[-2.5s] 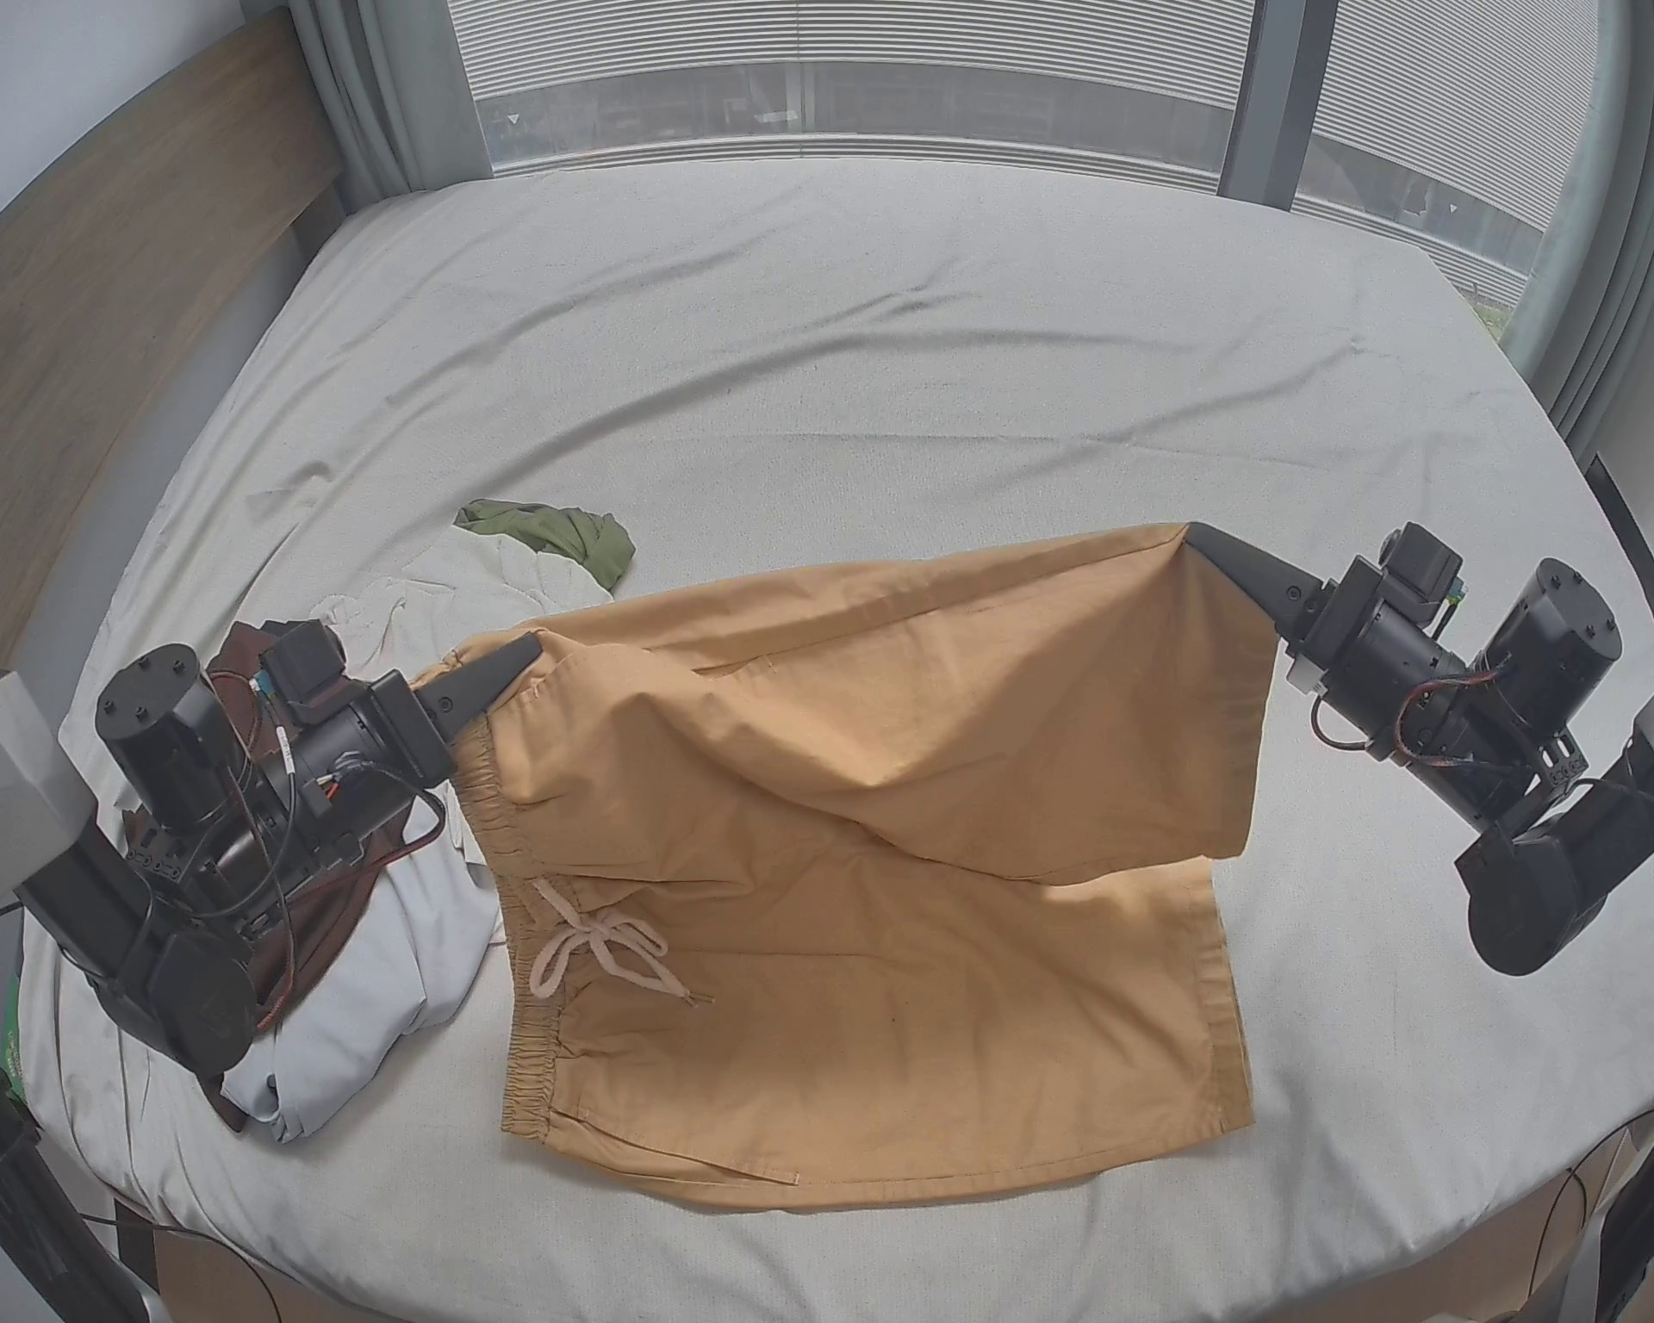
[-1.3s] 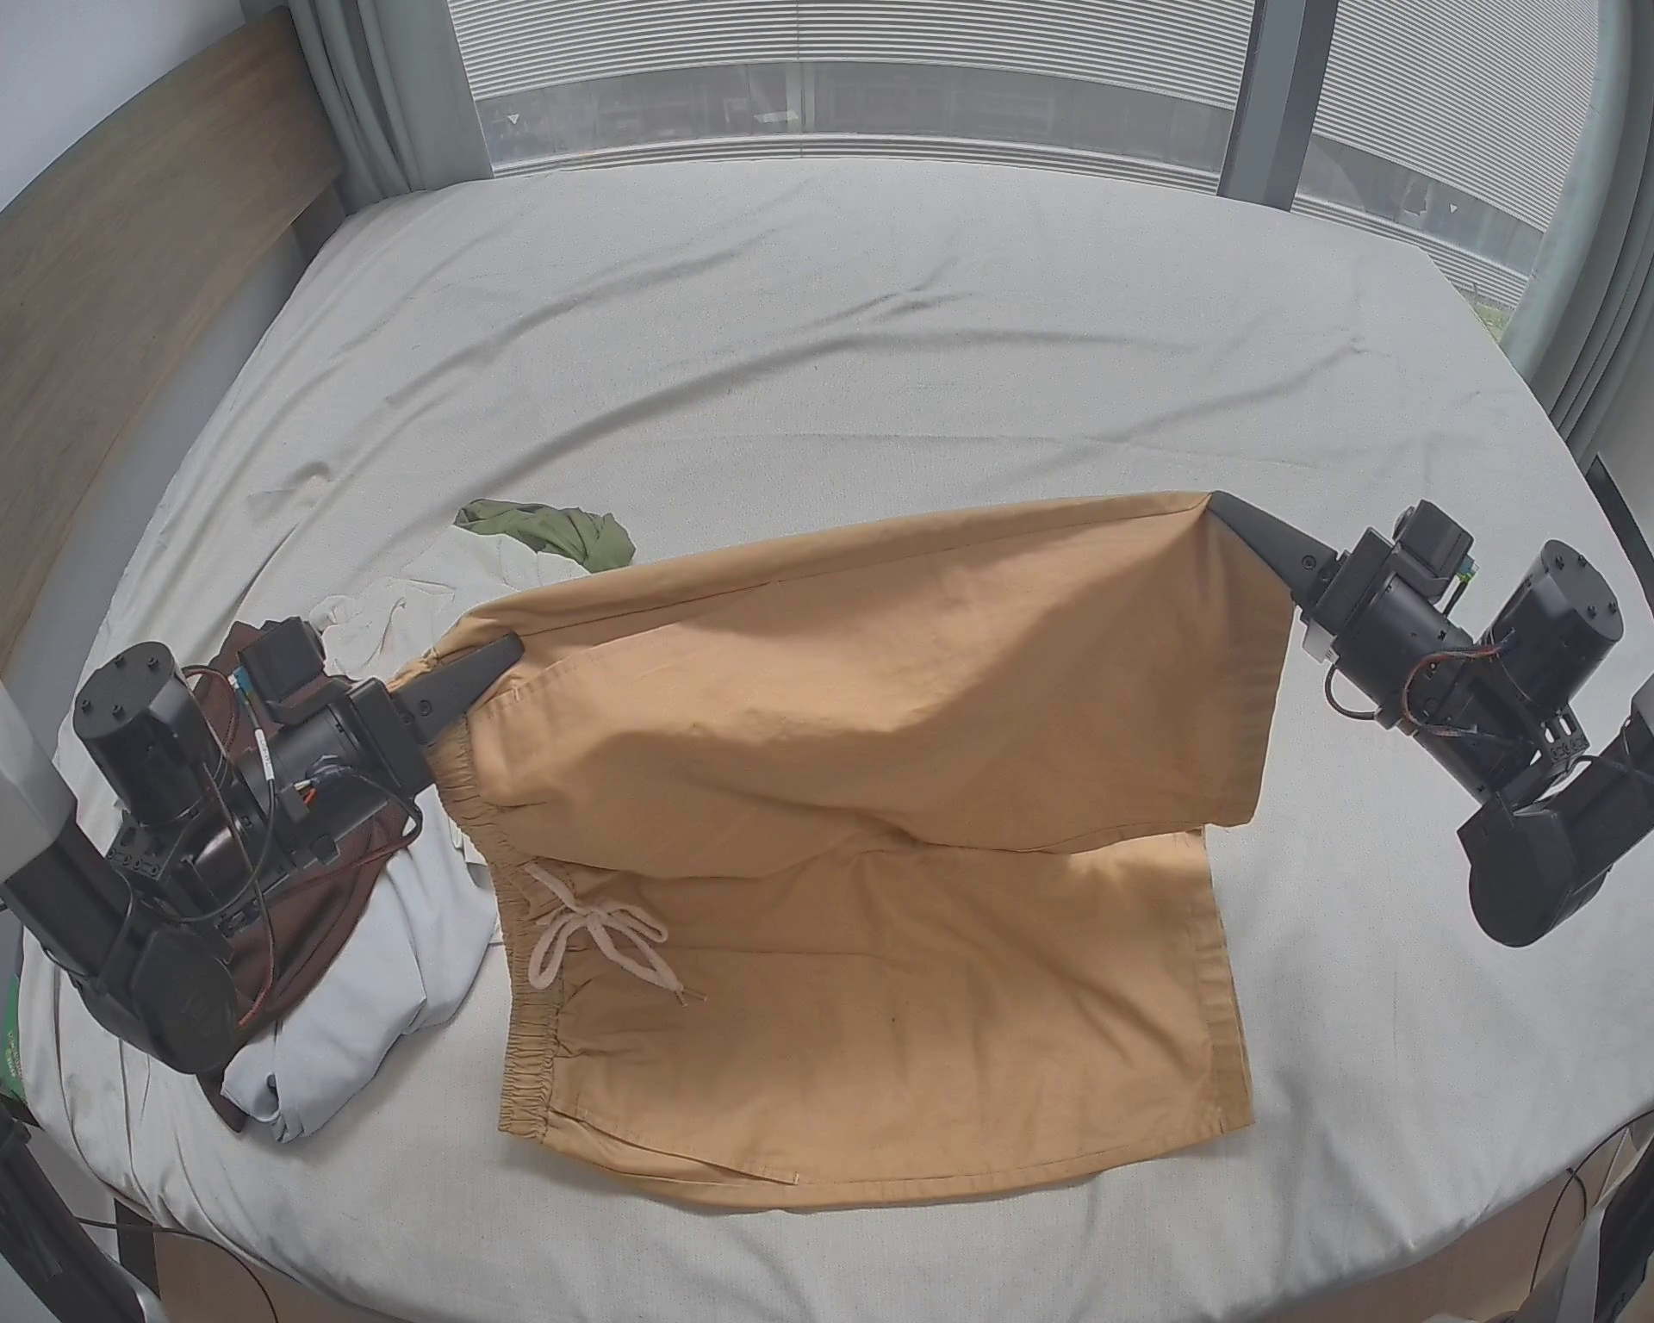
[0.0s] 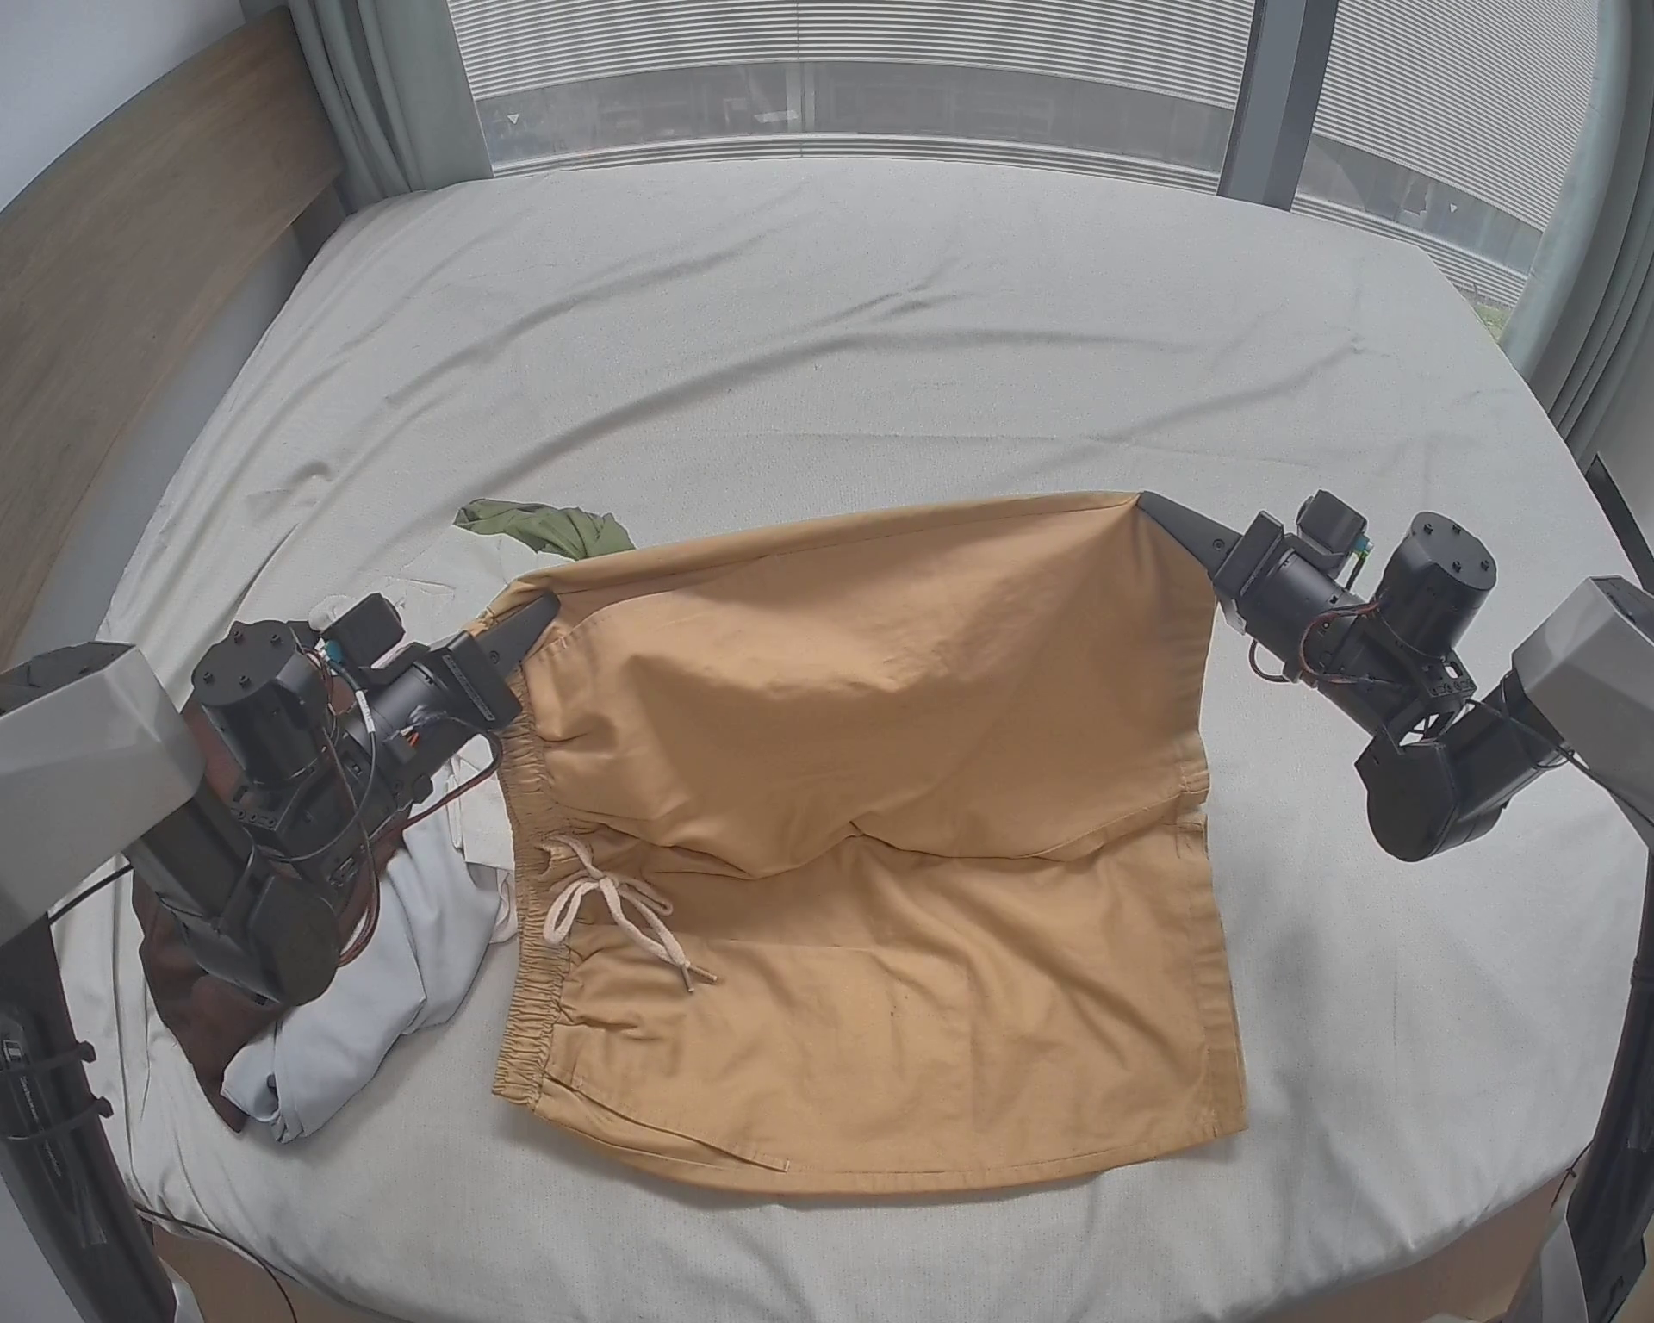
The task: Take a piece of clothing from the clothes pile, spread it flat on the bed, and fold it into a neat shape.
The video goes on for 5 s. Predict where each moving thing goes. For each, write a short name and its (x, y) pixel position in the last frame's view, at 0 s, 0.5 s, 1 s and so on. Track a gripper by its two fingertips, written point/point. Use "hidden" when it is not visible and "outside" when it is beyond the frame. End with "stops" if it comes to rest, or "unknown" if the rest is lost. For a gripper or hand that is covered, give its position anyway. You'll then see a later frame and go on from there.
robot's left gripper: (541, 597)/(545, 595) (545, 587)/(550, 585) (530, 603)/(584, 580) (515, 618)/(585, 581) (470, 663)/(540, 624) (415, 716)/(476, 687) (438, 864)/(496, 863) (484, 989)/(548, 989) (502, 1047)/(572, 1049) (509, 1051)/(579, 1053) (532, 1060)/(552, 1061)
robot's right gripper: (1152, 493)/(1154, 495) (1154, 500)/(1156, 503) (1148, 508)/(1150, 510) (1130, 508)/(1161, 554) (1159, 593)/(1196, 629) (1181, 665)/(1228, 684) (1189, 681)/(1238, 698) (1190, 679)/(1238, 696) (1188, 685)/(1236, 703) stops

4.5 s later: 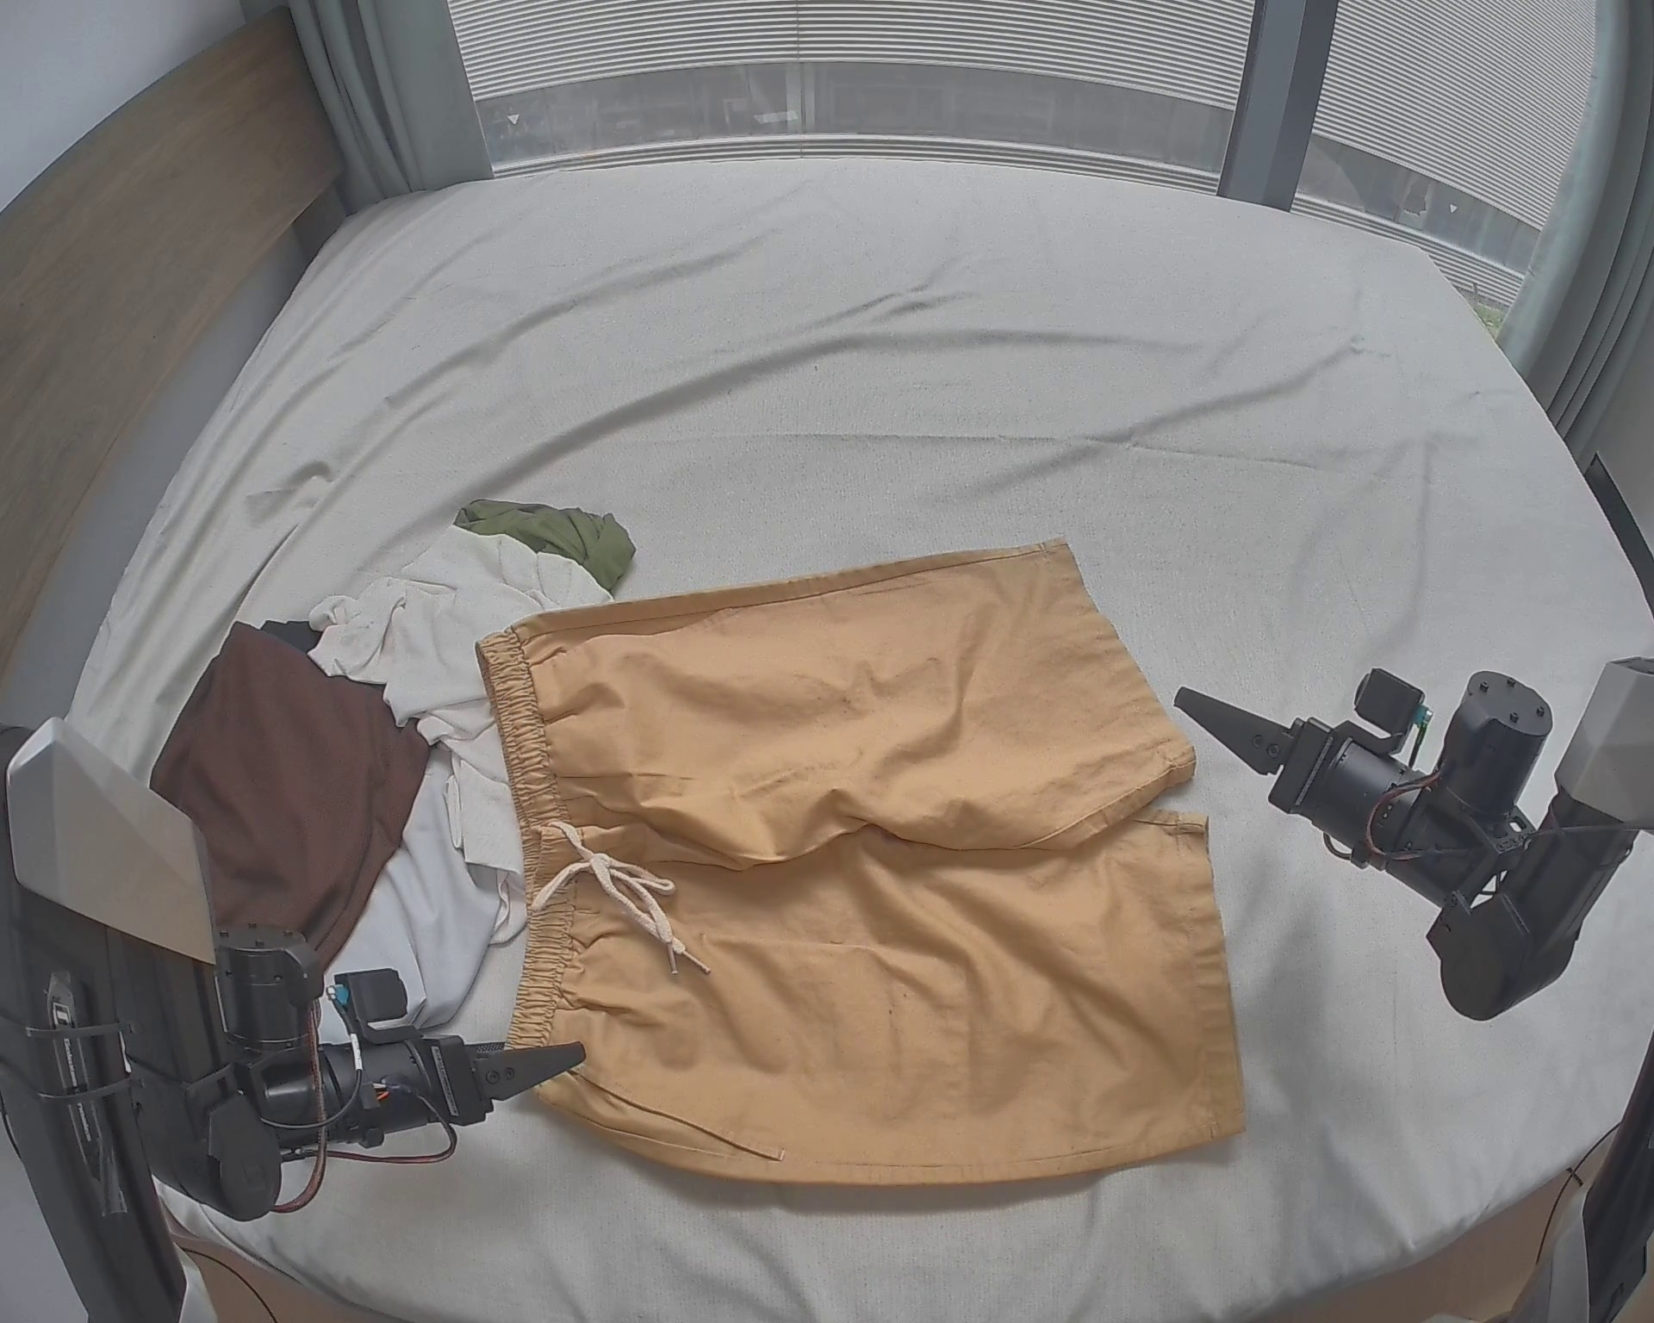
tan drawstring shorts: (863, 871) (863, 871) (864, 872) (866, 873) (866, 873) (866, 873) (866, 874) (865, 878) (862, 881) (858, 866) (848, 819)
robot's left gripper: (509, 1051)/(579, 1053) (532, 1060)/(552, 1061) (542, 1051)/(547, 1051) (550, 1058)/(556, 1059) (551, 1061)/(556, 1062) (552, 1060)/(557, 1061) (551, 1062)/(556, 1062) (552, 1072)/(557, 1073) (537, 1087)/(541, 1088) (520, 1029)/(523, 1030) (514, 954)/(518, 955)
robot's right gripper: (1186, 689)/(1234, 707) (1184, 693)/(1233, 711) (1155, 826)/(1222, 806) (1152, 977)/(1222, 953) (1176, 1079)/(1249, 1055) (1173, 1104)/(1247, 1078) (1201, 1112)/(1215, 1107) (1205, 1117)/(1209, 1116) (1207, 1118)/(1211, 1116) (1212, 1019)/(1215, 1017) (1223, 870)/(1226, 869)

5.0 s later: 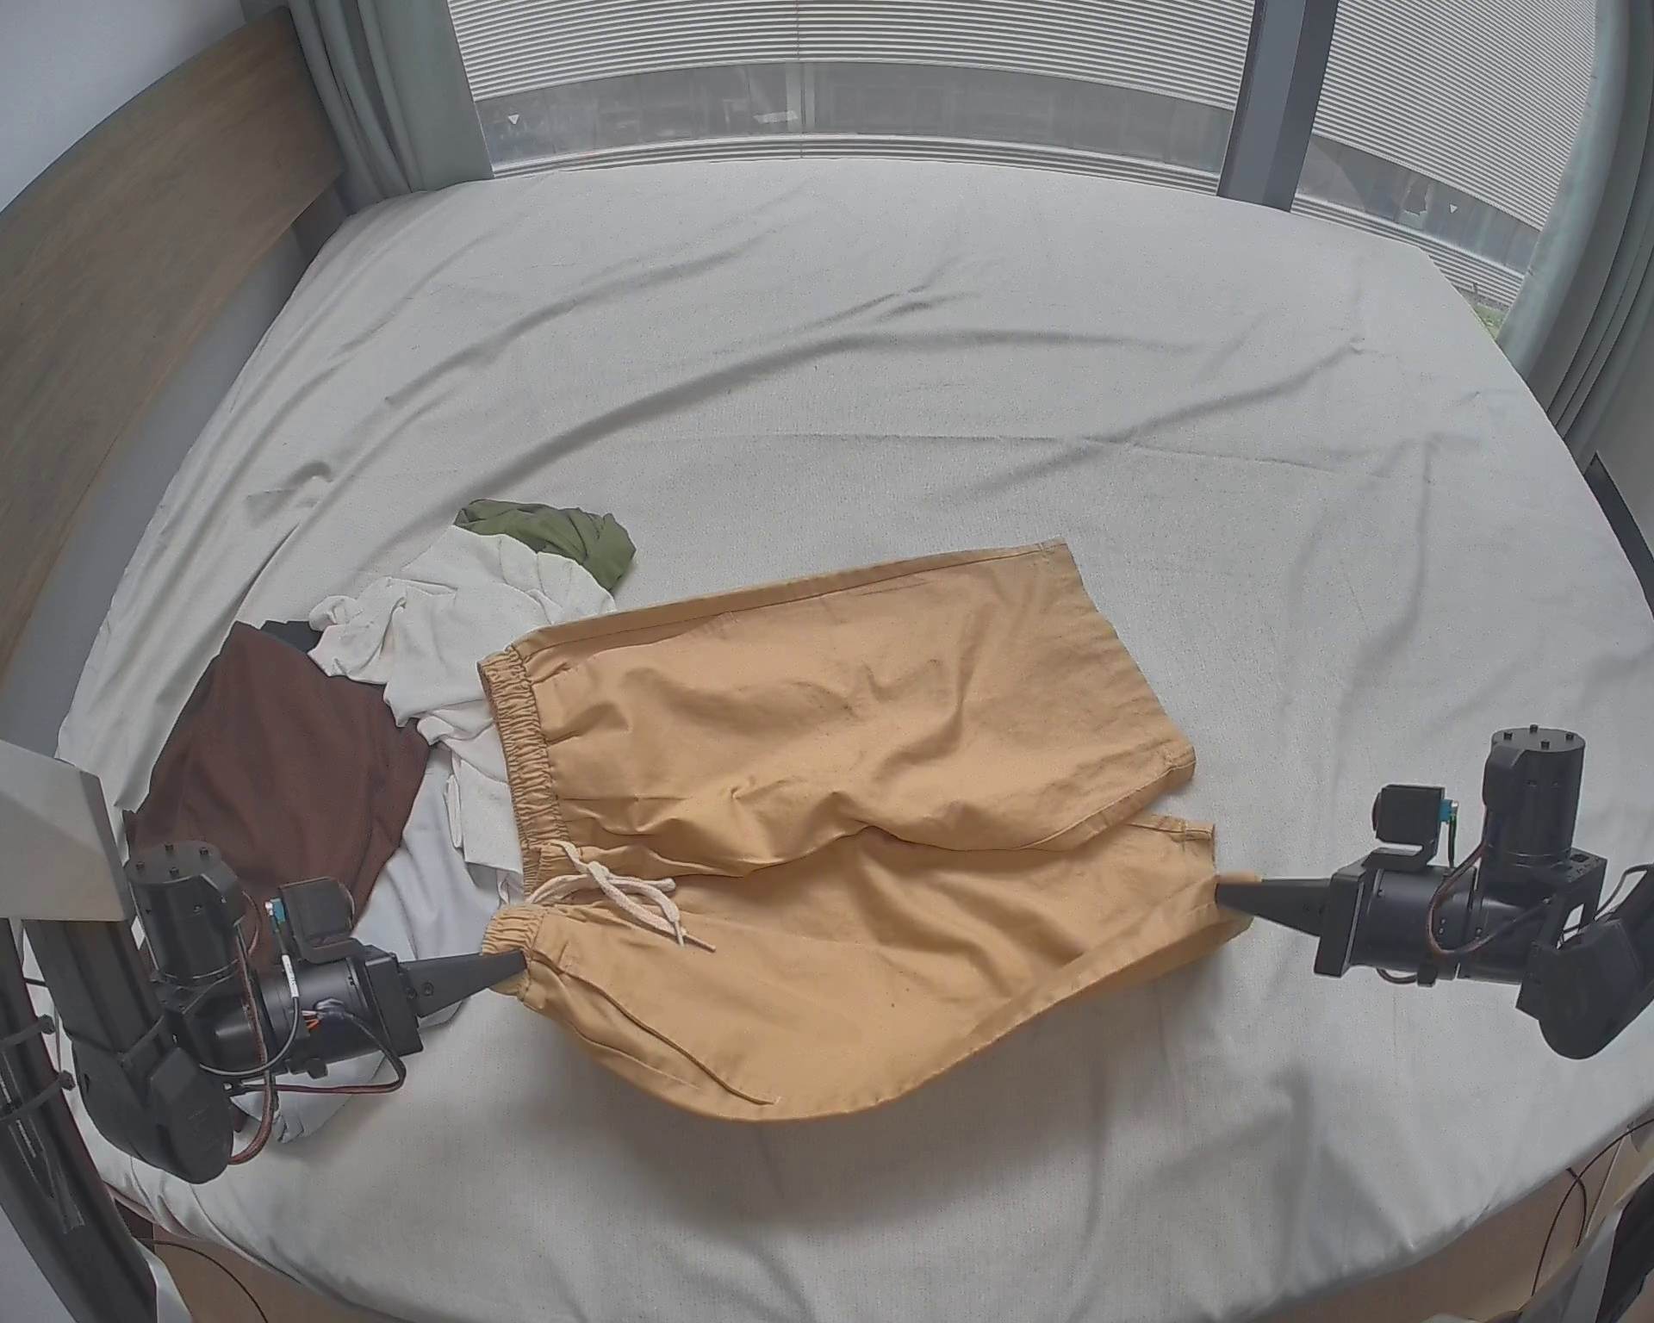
tan drawstring shorts: (848, 819) (850, 788) (847, 770) (843, 753) (856, 738) (873, 724) (873, 716) (866, 712) (863, 706) (856, 709) (845, 716)
robot's left gripper: (514, 954)/(518, 955) (487, 888)/(490, 888) (472, 850)/(476, 850) (471, 832)/(474, 831) (469, 775)/(473, 772) (473, 764)/(477, 761) (468, 746)/(472, 743) (487, 721)/(491, 718) (487, 688)/(491, 684) (495, 682)/(501, 675) (456, 686)/(510, 625)
robot's right gripper: (1223, 870)/(1226, 869) (1213, 817)/(1216, 817) (1215, 828)/(1217, 828) (1216, 702)/(1218, 703) (1206, 612)/(1209, 614) (1213, 554)/(1216, 556) (1195, 538)/(1198, 540) (1150, 493)/(1153, 495) (1124, 494)/(1127, 497) (1105, 506)/(1108, 508) (1076, 443)/(1138, 485)

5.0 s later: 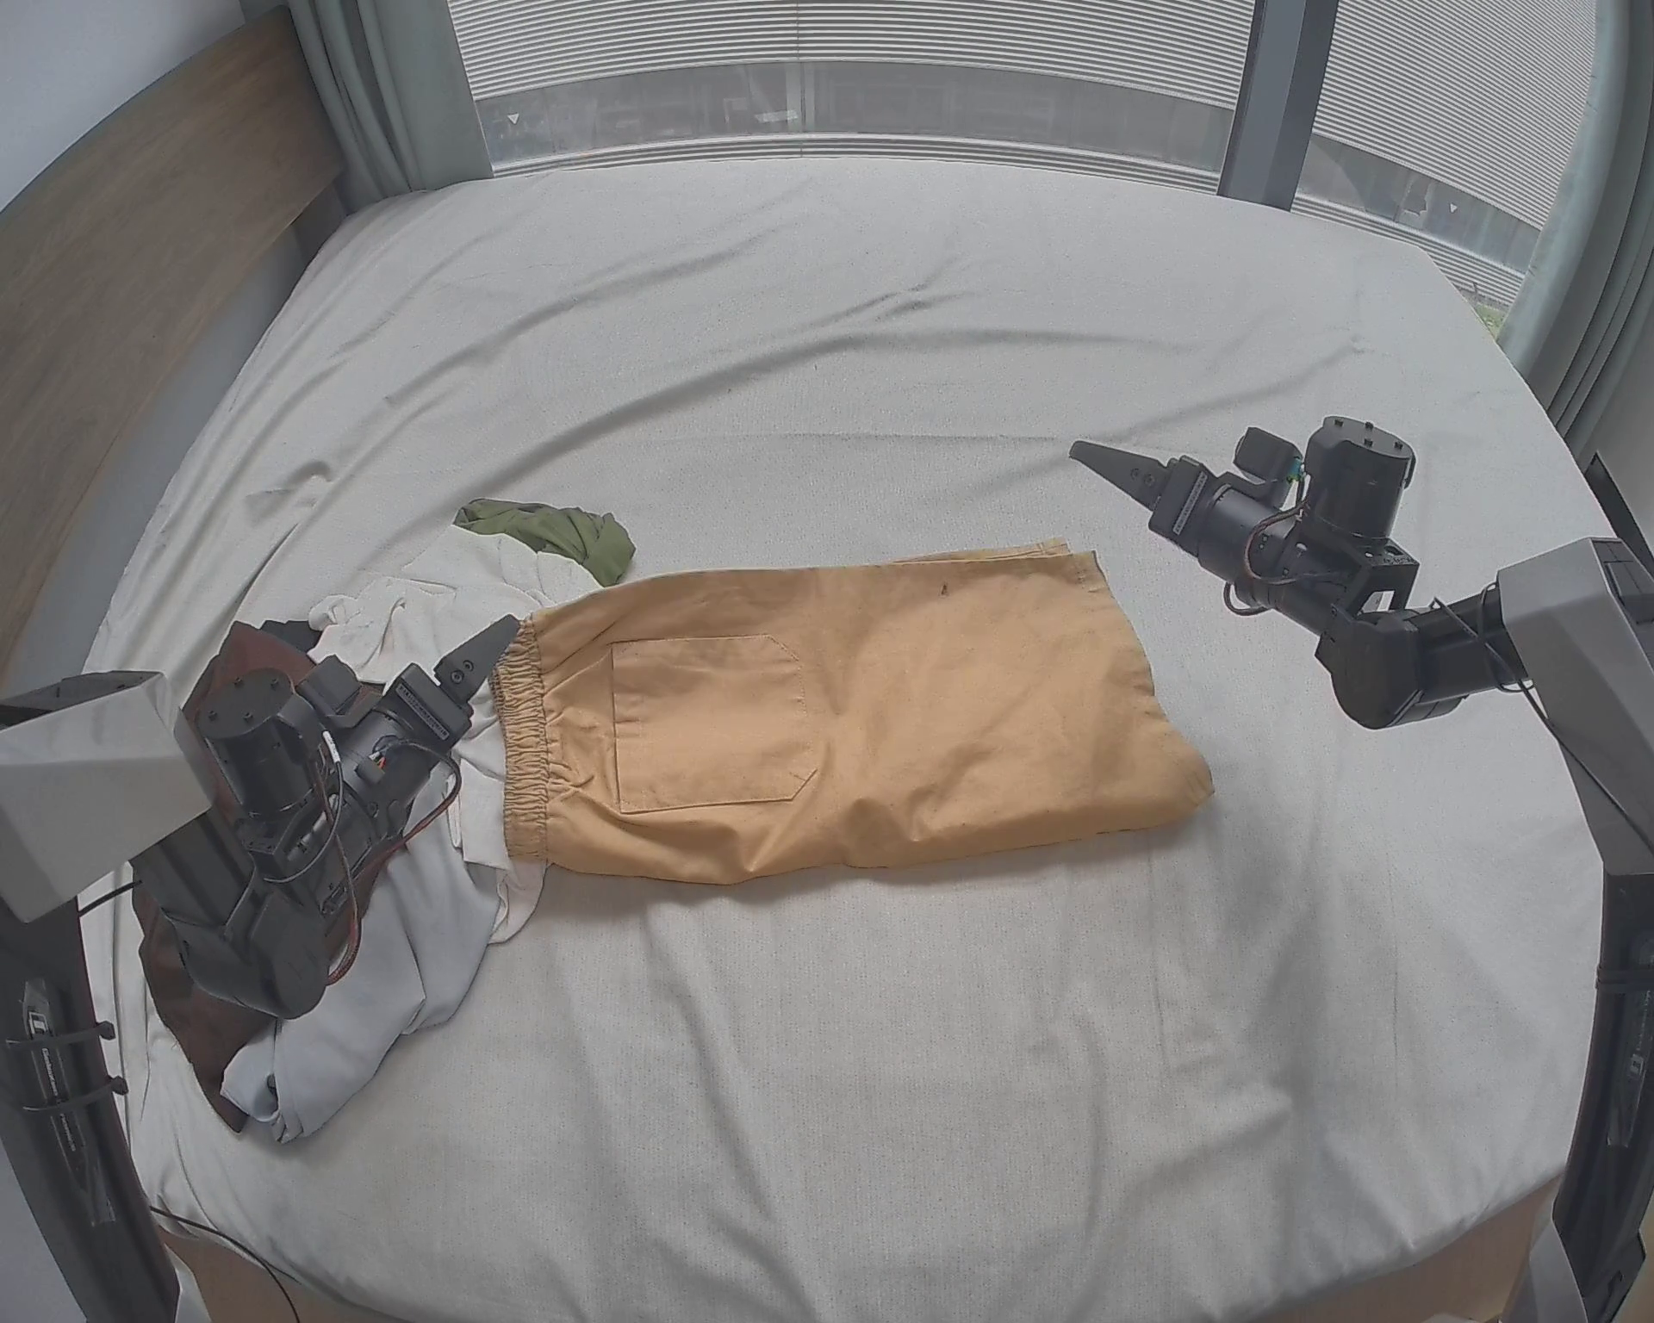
tan drawstring shorts: (845, 716) (845, 716) (845, 716) (845, 716) (845, 716) (845, 716) (845, 716) (845, 716) (852, 732) (863, 760) (910, 809)
robot's left gripper: (456, 686)/(510, 625) (433, 669)/(482, 605) (489, 768)/(534, 748) (486, 768)/(537, 752) (482, 765)/(533, 749) stops
robot's right gripper: (1076, 443)/(1138, 485) (1097, 505)/(1158, 551) (1127, 655)/(1184, 705) (1107, 735)/(1169, 784) (1077, 779)/(1140, 822) (1053, 774)/(1116, 812) (999, 756)/(1067, 791) (1015, 756)/(1050, 773) (1036, 785)/(1041, 787) (1056, 837)/(1061, 839) (1114, 889)/(1119, 890)

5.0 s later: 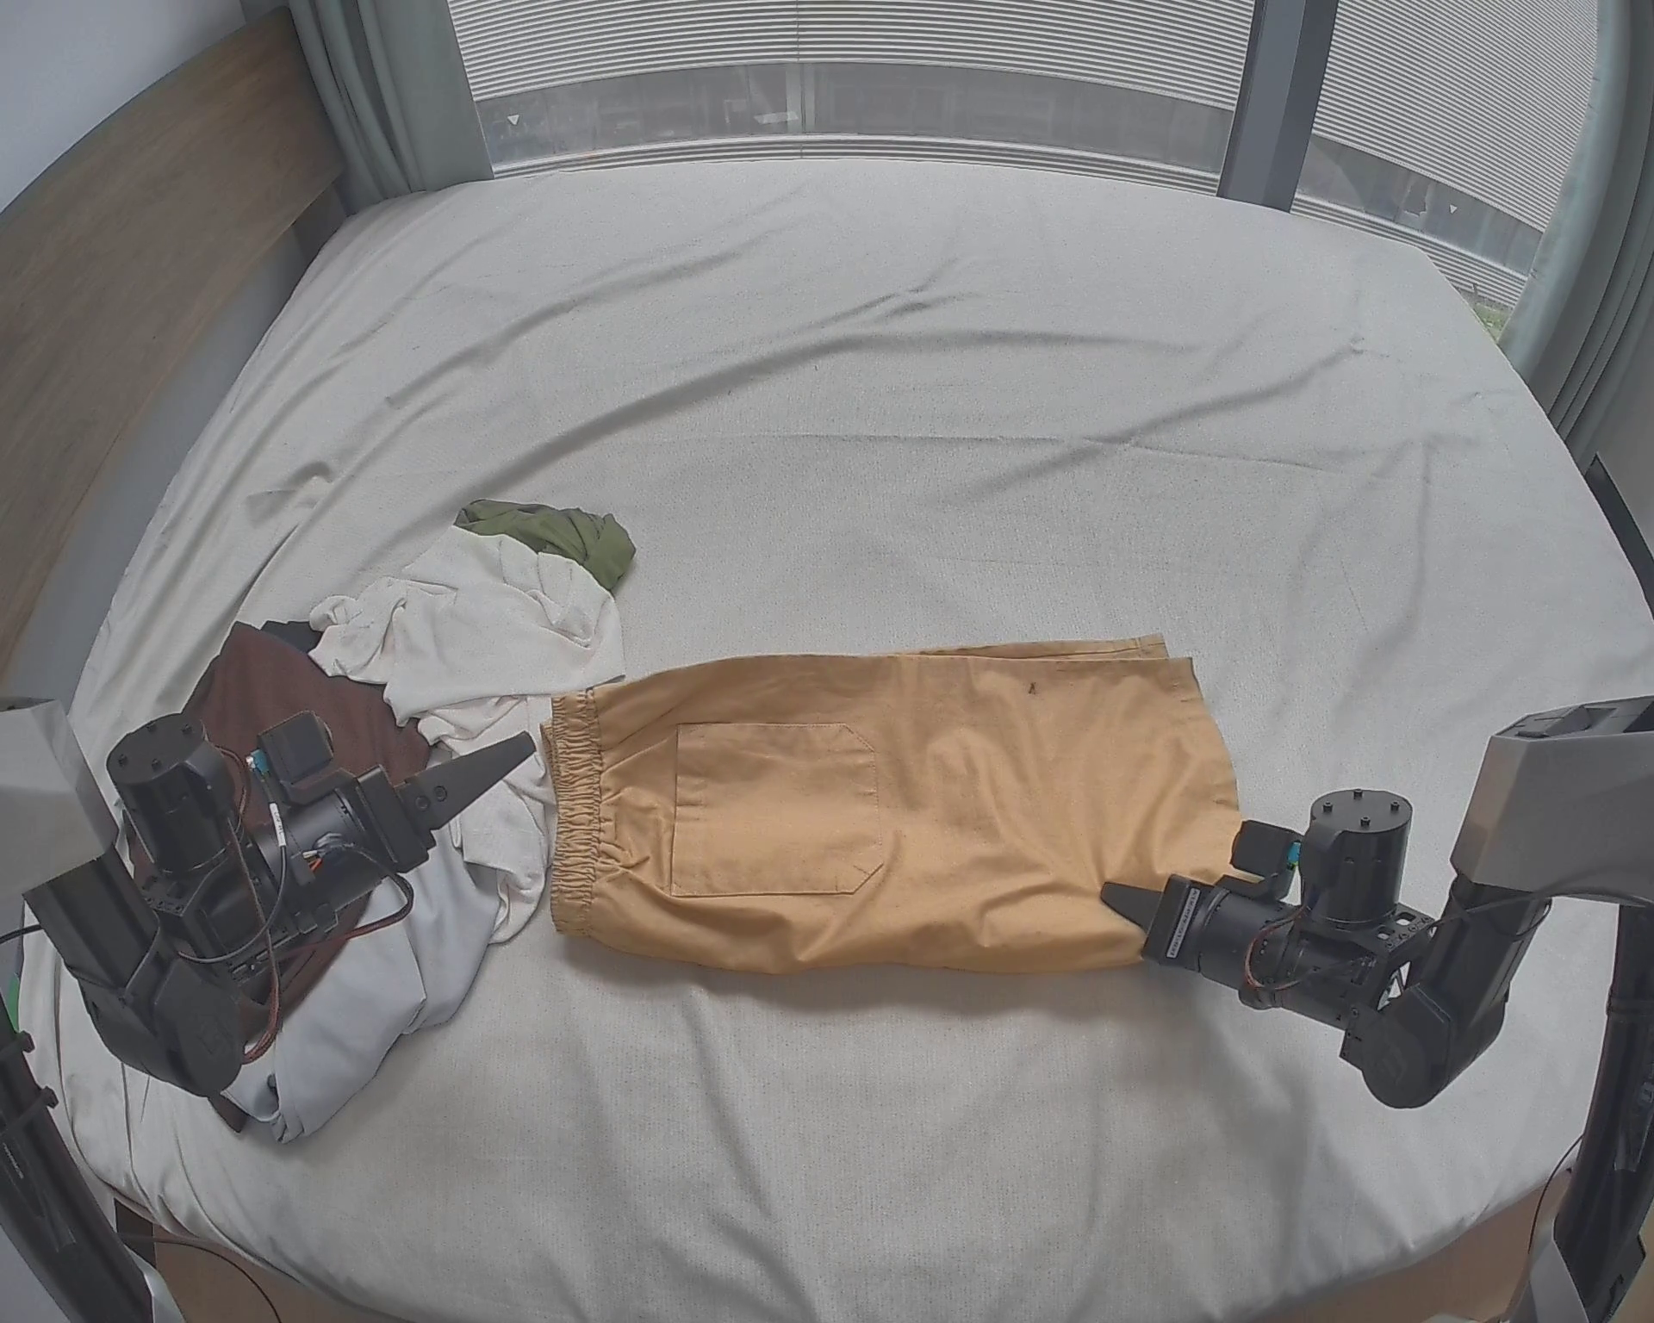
tan drawstring shorts: (910, 809) (961, 858) (990, 889) (991, 892) (992, 894) (992, 894) (992, 894) (992, 894) (991, 895) (972, 899) (931, 902)
robot's left gripper: (474, 762)/(525, 744) (486, 778)/(538, 761) (495, 789)/(549, 775) (520, 818)/(576, 806) (561, 872)/(620, 866) (582, 913)/(653, 913) (615, 931)/(694, 928) (662, 894)/(742, 882) (691, 899)/(753, 881) (680, 891)/(692, 887) (632, 880)/(643, 875)
robot's right gripper: (1114, 889)/(1119, 890) (1170, 942)/(1175, 943) (1197, 978)/(1202, 978) (1172, 956)/(1213, 960) (1264, 843)/(1332, 869) (1222, 710)/(1288, 731) (1143, 691)/(1212, 704) (1143, 693)/(1211, 705) (1141, 697)/(1209, 708) (1138, 707)/(1207, 718) (1129, 729)/(1199, 739)

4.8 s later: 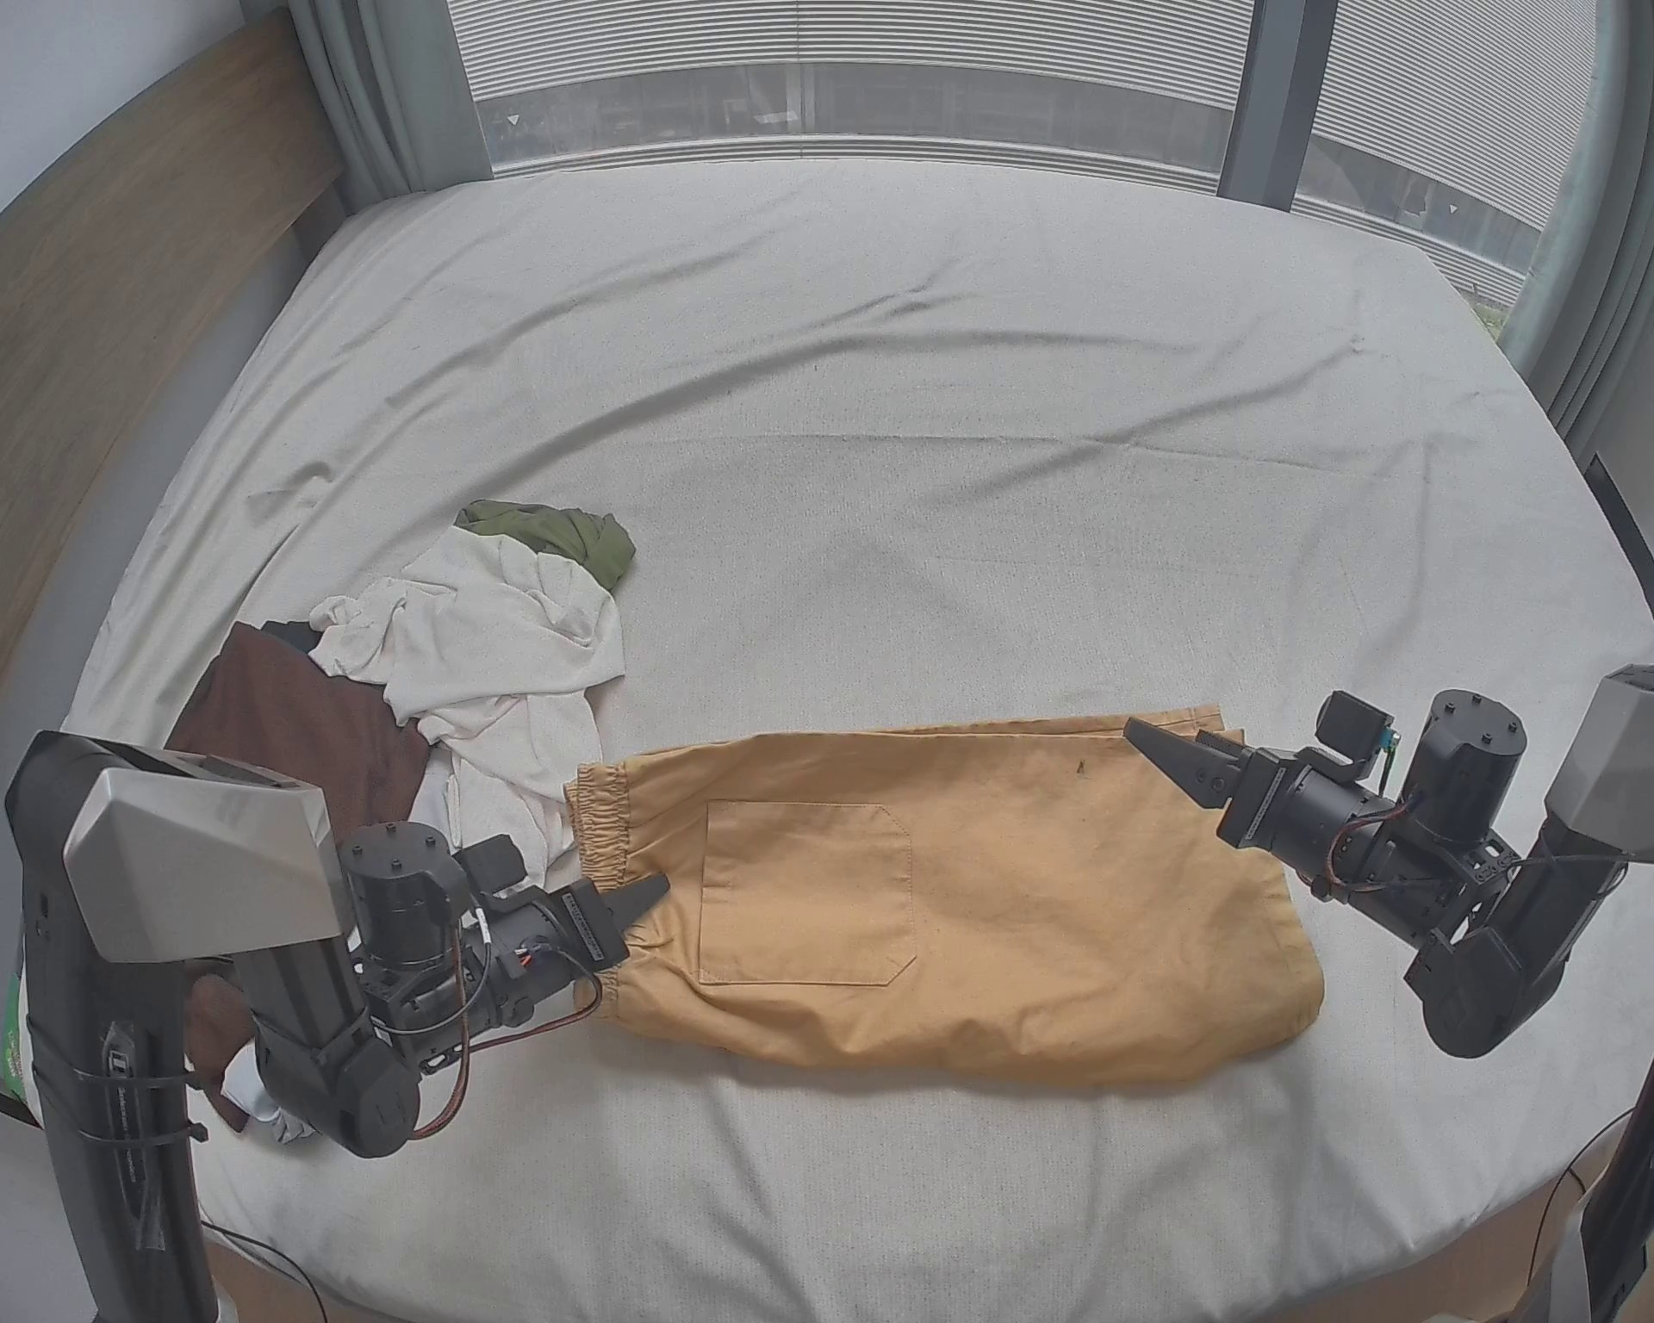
tan drawstring shorts: (946, 902) (910, 902) (873, 902) (894, 900) (928, 896) (973, 891) (1012, 887) (1032, 888) (1046, 891) stops
robot's left gripper: (645, 884)/(657, 880) (603, 878)/(614, 874) (568, 871)/(578, 866) (607, 835)/(618, 830) (698, 806)/(710, 803) (790, 775)/(802, 771) (915, 774)/(928, 769) (1002, 786)/(1017, 781) (1046, 797)/(1061, 792) (1024, 808)/(1125, 778) (988, 821)/(1101, 792)
robot's right gripper: (1134, 720)/(1203, 731) (1125, 736)/(1195, 745) (1116, 748)/(1187, 756) (1117, 737)/(1186, 744) (1140, 699)/(1207, 708) (1164, 643)/(1224, 662) (1197, 572)/(1249, 604) (1205, 556)/(1257, 590) (1215, 545)/(1265, 580) (1217, 544)/(1267, 579) (1207, 587)/(1261, 620)

